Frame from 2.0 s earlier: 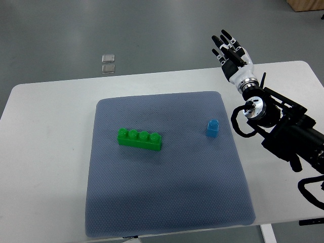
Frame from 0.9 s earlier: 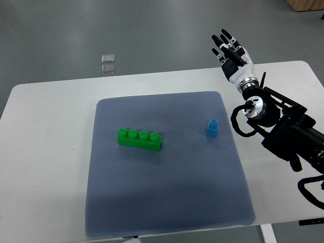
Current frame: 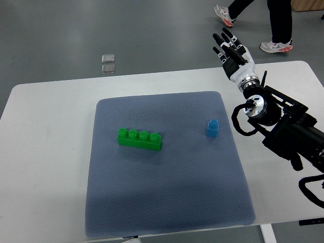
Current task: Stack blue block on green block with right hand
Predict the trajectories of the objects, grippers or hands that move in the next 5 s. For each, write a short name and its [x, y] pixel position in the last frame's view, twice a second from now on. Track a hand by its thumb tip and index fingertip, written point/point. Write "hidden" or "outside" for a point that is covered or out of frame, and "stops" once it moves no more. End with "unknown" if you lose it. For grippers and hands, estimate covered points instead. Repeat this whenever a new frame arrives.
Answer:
white and black robot hand: [224, 46]/[224, 29] [207, 20]/[215, 3] [198, 39]/[198, 14] [206, 67]/[199, 46] [214, 94]/[200, 79] [222, 121]/[201, 112] [223, 127]/[202, 118] [222, 132]/[202, 123] [221, 134]/[201, 125] [222, 134]/[201, 125] [219, 132]/[201, 125]

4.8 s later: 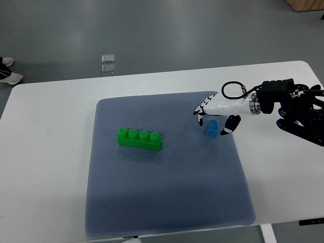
small blue block: [213, 129] [209, 127] [207, 123] [199, 117] [159, 116] [145, 123] [142, 130] [140, 131] [140, 131] [140, 133] [139, 137]
white and black robot hand: [221, 134]/[201, 125] [215, 130]/[201, 125] [213, 125]/[200, 122] [205, 118]/[192, 115] [166, 117]/[152, 115] [152, 124]/[138, 123] [148, 130]/[134, 129] [146, 132]/[132, 130] [146, 133]/[132, 131] [146, 134]/[132, 133] [145, 138]/[132, 137]

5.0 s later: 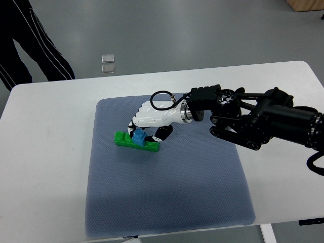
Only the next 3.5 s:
white and black robot hand: [145, 138]/[132, 137] [145, 139]/[131, 137] [147, 135]/[130, 131] [149, 131]/[129, 125] [154, 116]/[132, 106] [154, 75]/[142, 53] [170, 56]/[172, 36] [189, 44]/[197, 33]

